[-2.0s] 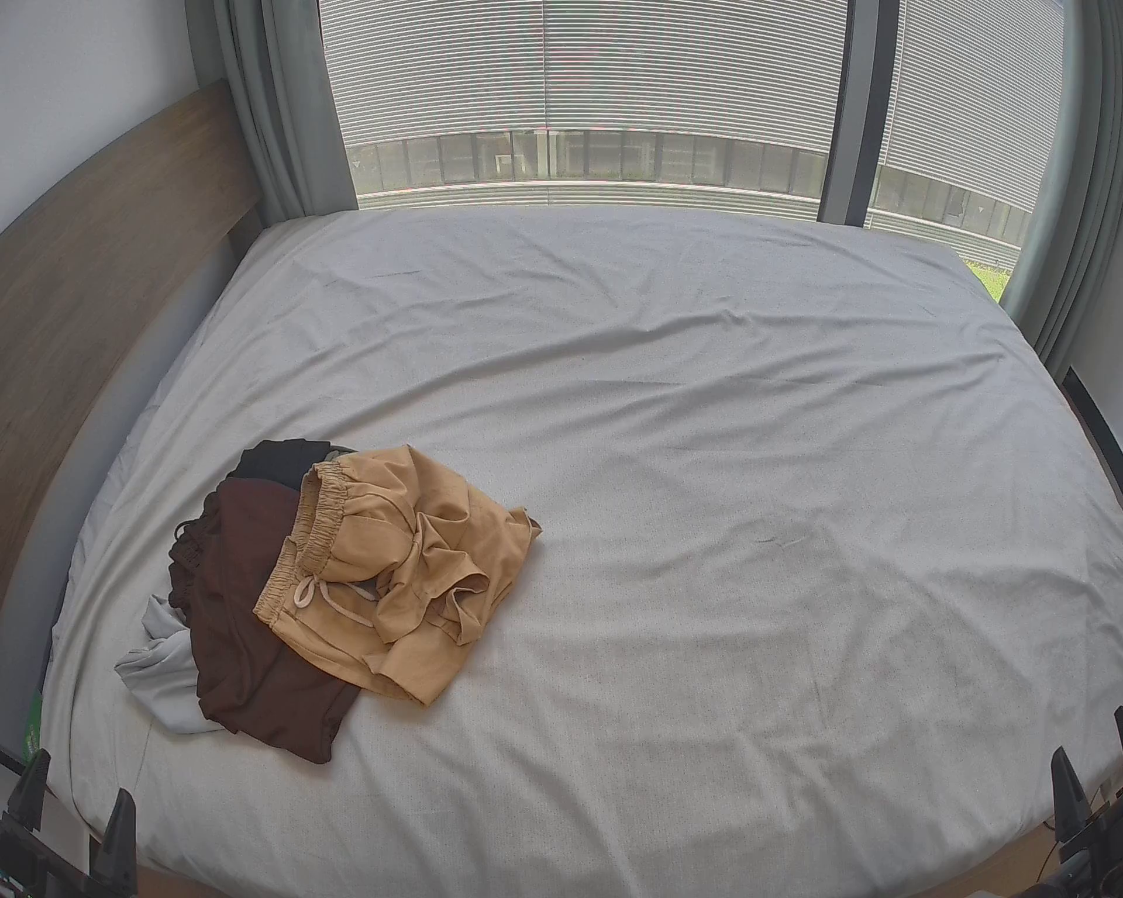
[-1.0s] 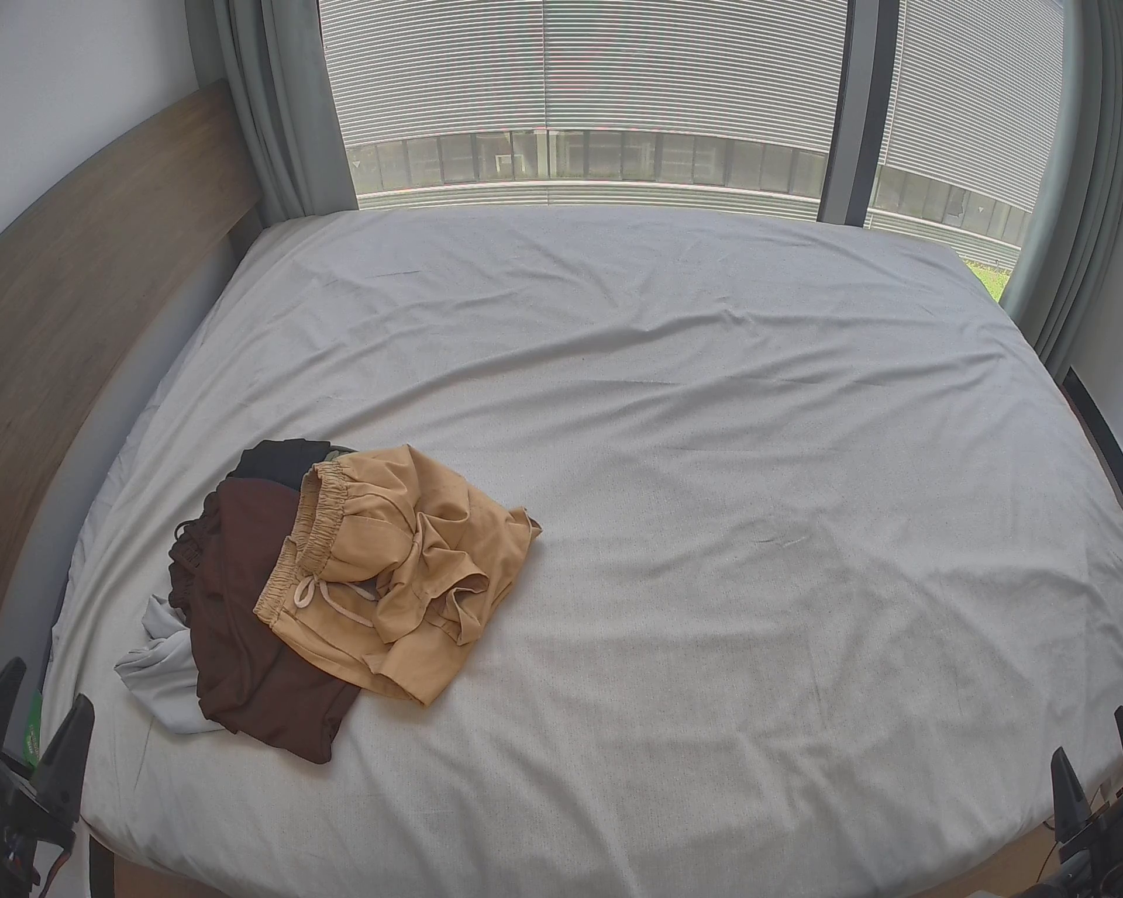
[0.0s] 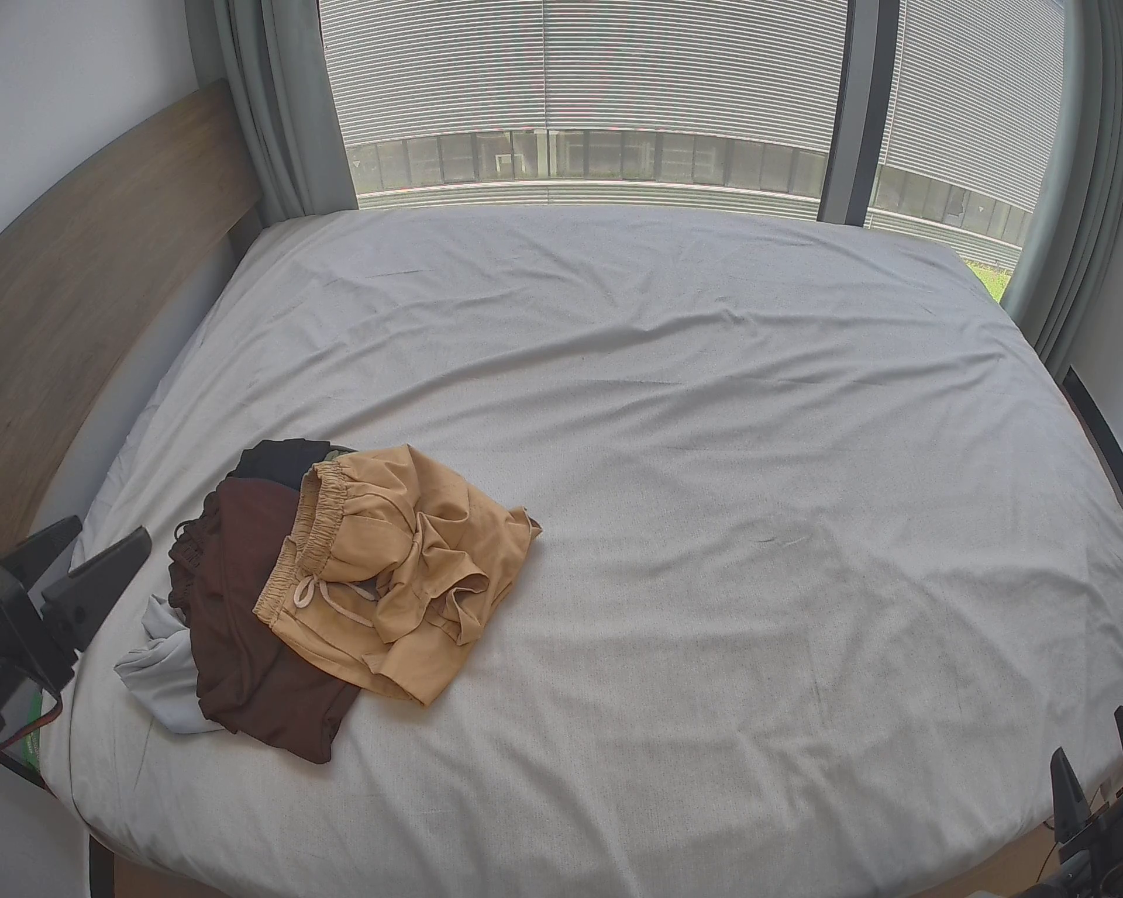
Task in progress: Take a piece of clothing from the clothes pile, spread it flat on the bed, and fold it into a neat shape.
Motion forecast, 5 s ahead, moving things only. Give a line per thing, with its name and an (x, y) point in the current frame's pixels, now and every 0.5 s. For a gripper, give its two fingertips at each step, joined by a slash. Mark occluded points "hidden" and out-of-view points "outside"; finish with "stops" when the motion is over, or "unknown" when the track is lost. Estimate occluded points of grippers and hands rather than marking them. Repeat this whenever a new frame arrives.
robot's left gripper: (74, 518)/(137, 533) (142, 518)/(214, 524) (208, 511)/(282, 501) (235, 512)/(300, 497) (256, 506)/(317, 490) (275, 505)/(334, 488) (301, 506)/(355, 491) (315, 506)/(367, 493) (328, 509)/(378, 496) (331, 508)/(376, 496) (351, 509)/(354, 508)

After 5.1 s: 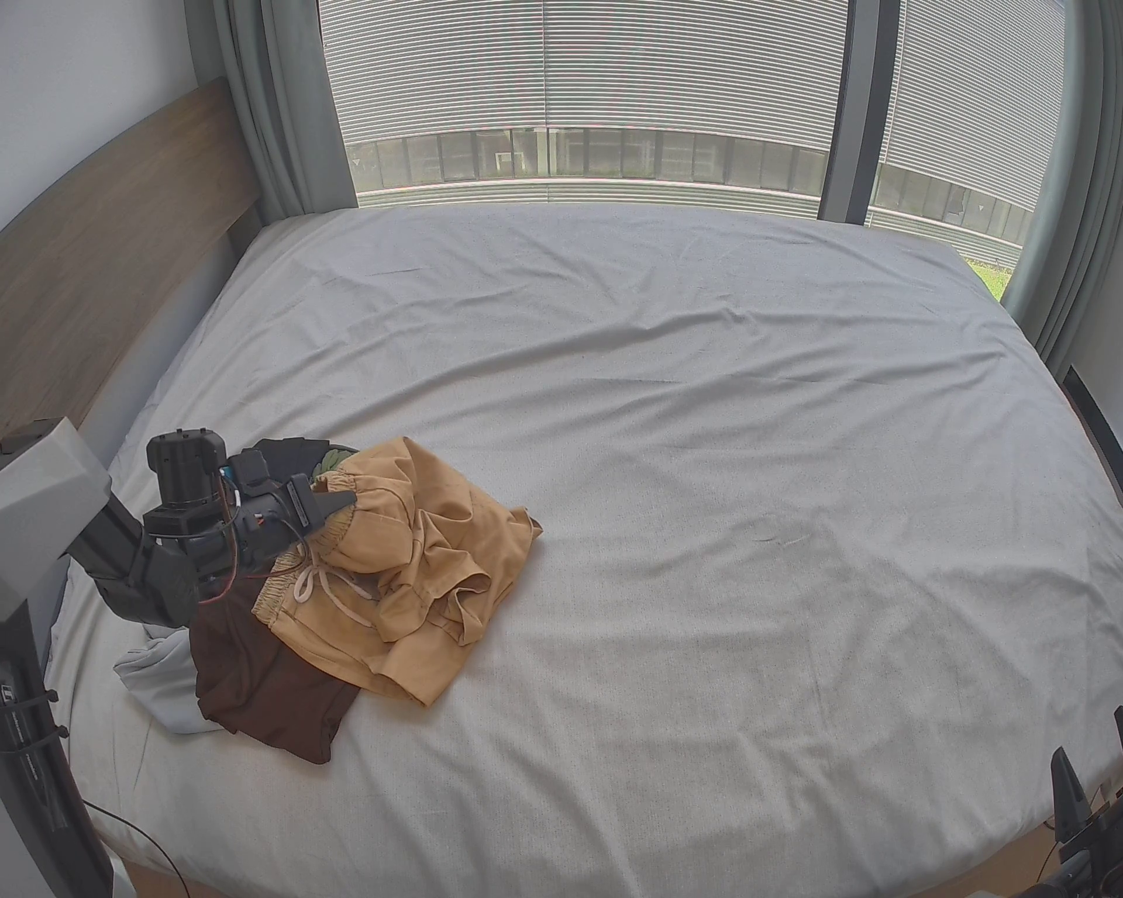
tan drawstring shorts: (398, 567) (404, 561) (408, 562) (427, 565) (475, 567) (522, 568) (577, 591) (634, 619) (682, 615) (730, 583) (700, 570)
robot's left gripper: (350, 498)/(353, 497) (349, 452)/(351, 448) (355, 452)/(356, 447) (394, 452)/(395, 447) (435, 425)/(434, 419) (503, 372)/(501, 364) (626, 349)/(624, 339) (709, 416)/(708, 408) (774, 370)/(774, 361) (843, 302)/(841, 291) (706, 270)/(703, 262)

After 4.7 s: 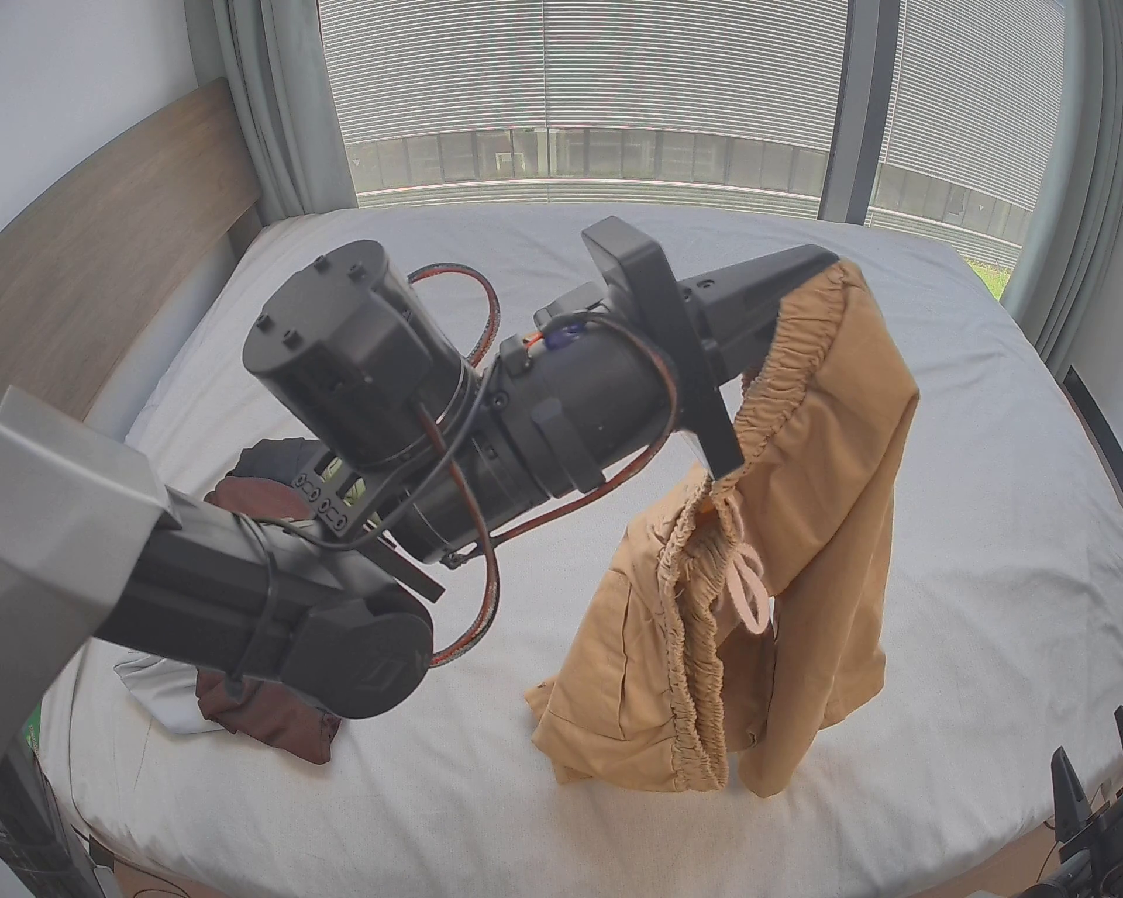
tan drawstring shorts: (749, 567) (667, 573) (603, 581) (582, 593) (583, 605) stops
robot's left gripper: (831, 261)/(828, 250) (633, 311)/(631, 304) (503, 374)/(503, 369) (451, 427)/(451, 424) (427, 469)/(428, 466) (422, 483)/(423, 480) (422, 474)/(423, 472) (419, 468)/(420, 465) (404, 462)/(405, 459) stops
robot's right gripper: (1063, 744)/(1120, 706) (1063, 744)/(1120, 706) (1063, 744)/(1120, 706) (1063, 745)/(1120, 706) (1063, 745)/(1120, 706) (1084, 727)/outside outside (1013, 435)/(1048, 443) (906, 470)/(948, 492) (862, 532)/(906, 550) (831, 559)/(874, 576)

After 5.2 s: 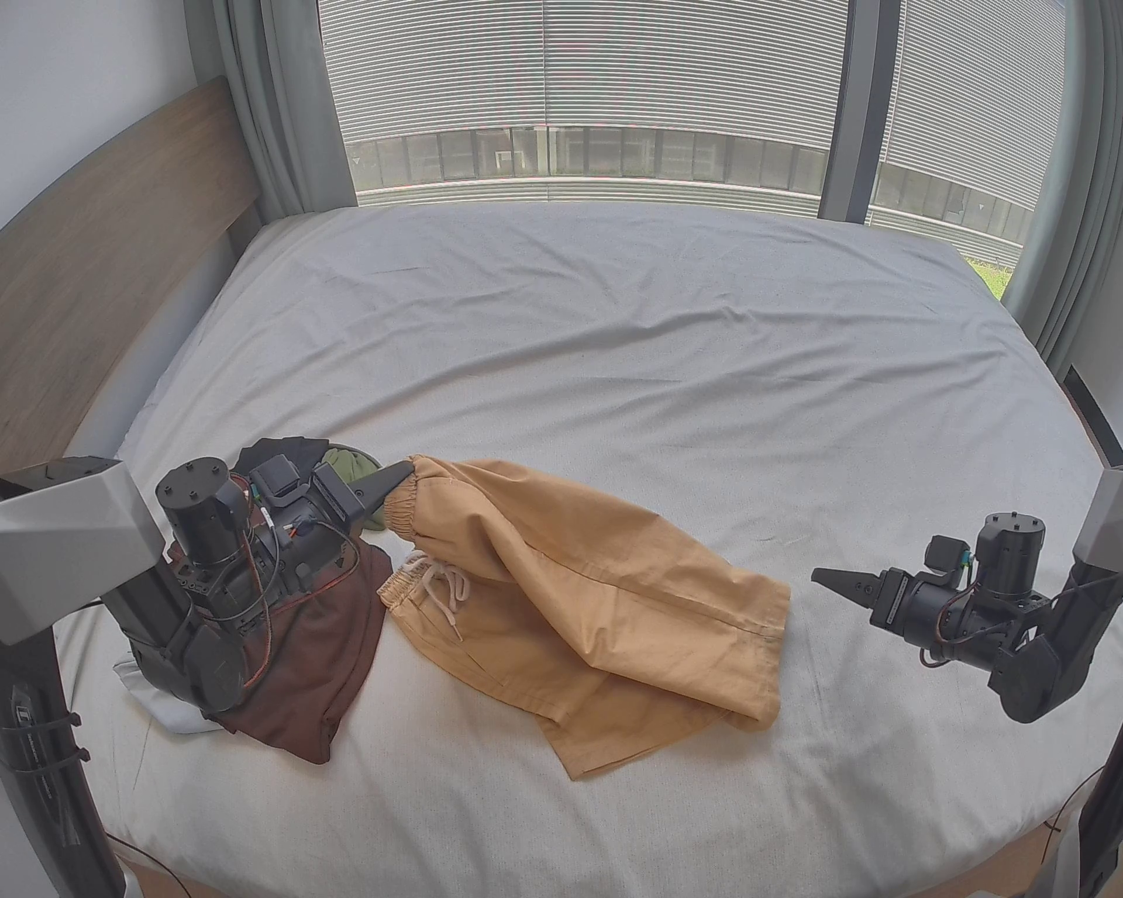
tan drawstring shorts: (577, 609) (577, 609) (577, 609) (577, 609) (577, 609) (577, 609) (577, 609) (579, 607) (589, 598) (598, 591) (582, 599)
robot's right gripper: (818, 570)/(860, 590) (789, 592)/(828, 616) (768, 596)/(803, 624) (741, 613)/(777, 639) (723, 612)/(761, 637) (722, 608)/(759, 633) (711, 604)/(746, 627) (725, 611)/(735, 618) (755, 578)/(756, 579) (780, 541)/(782, 543) (784, 544)/(799, 562)

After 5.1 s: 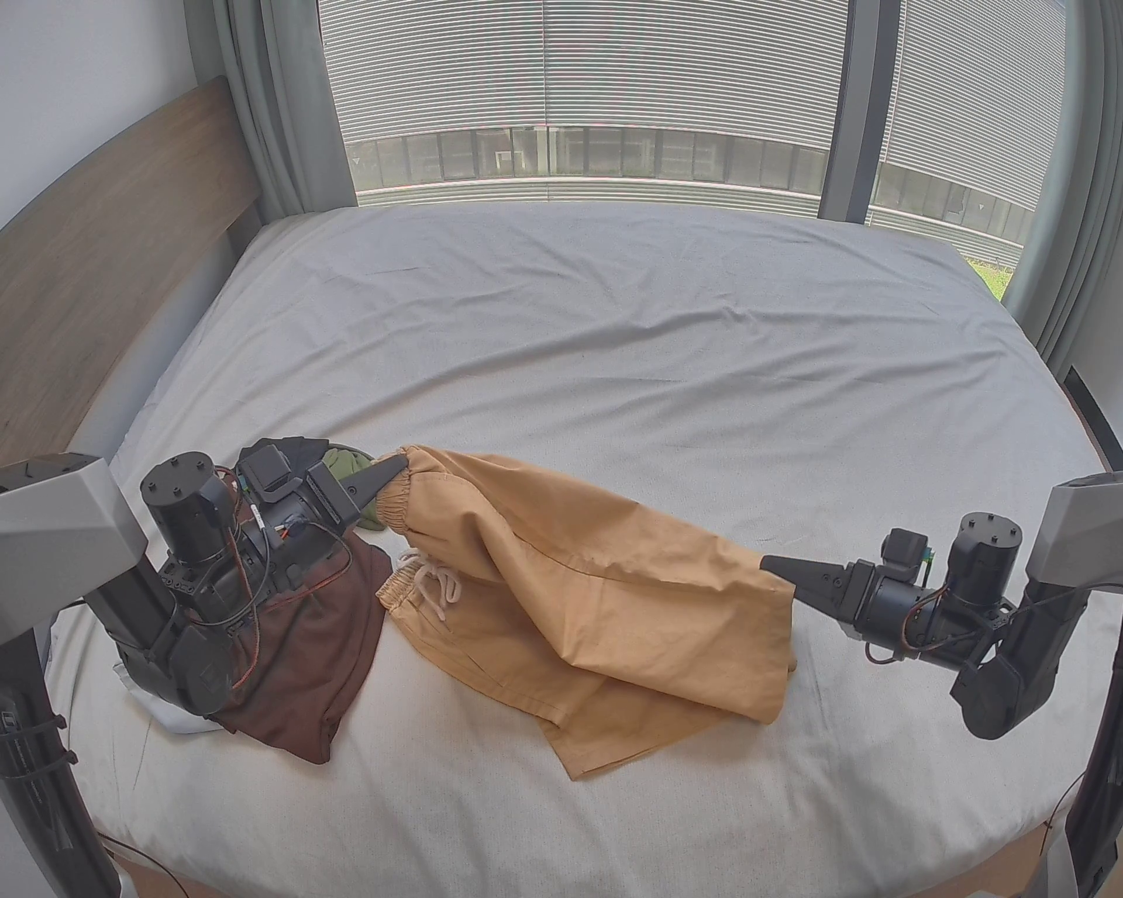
tan drawstring shorts: (577, 602) (577, 604) (577, 605) (577, 605) (581, 602) (591, 587) (601, 568) (606, 557) stops
robot's left gripper: (400, 462)/(402, 460) (402, 463)/(404, 461) (404, 464)/(405, 462) (404, 464)/(406, 462) (404, 467)/(406, 465) (397, 464)/(399, 462) (370, 450)/(372, 448) (357, 460)/(359, 458) (354, 437)/(356, 435) (370, 439)/(373, 437) (387, 432)/(389, 430)
robot's right gripper: (768, 556)/(790, 579) (724, 620)/(757, 633) (714, 627)/(748, 637) (694, 628)/(732, 632) (726, 607)/(727, 607) (781, 515)/(783, 516) (824, 447)/(825, 448) (837, 428)/(838, 429) (850, 421)/(851, 422) (856, 415)/(857, 417) (827, 414)/(829, 415)

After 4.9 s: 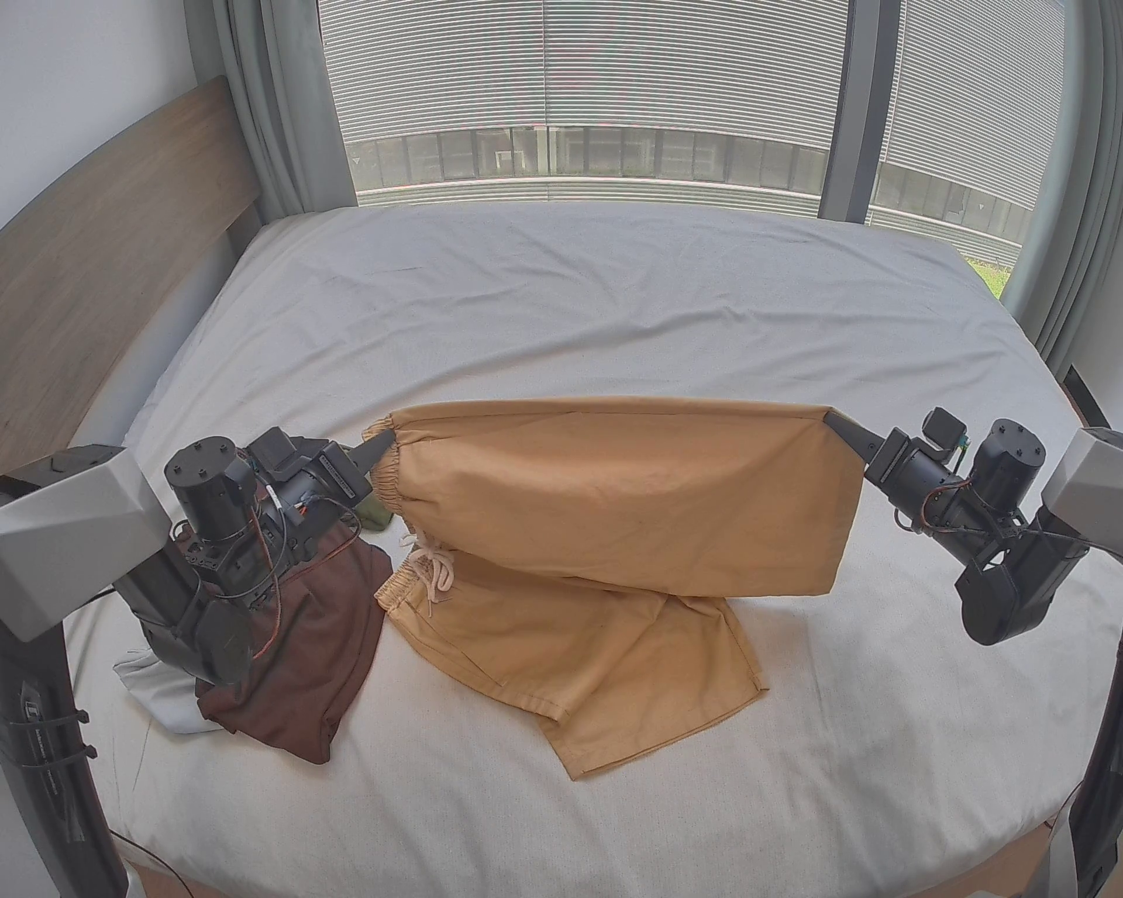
robot's left gripper: (384, 435)/(386, 433) (396, 411)/(398, 408) (409, 414)/(411, 412) (415, 413)/(419, 409) (395, 420)/(437, 382) (369, 469)/(412, 431) (335, 531)/(382, 504) (338, 552)/(386, 526) stops
robot's right gripper: (832, 413)/(834, 414) (809, 412)/(810, 413) (807, 416)/(808, 417) (806, 414)/(808, 416) (797, 415)/(825, 436) (799, 493)/(834, 510) (751, 607)/(794, 615) (710, 665)/(754, 676) (690, 704)/(740, 713) (681, 688)/(733, 701) (680, 694)/(717, 703)

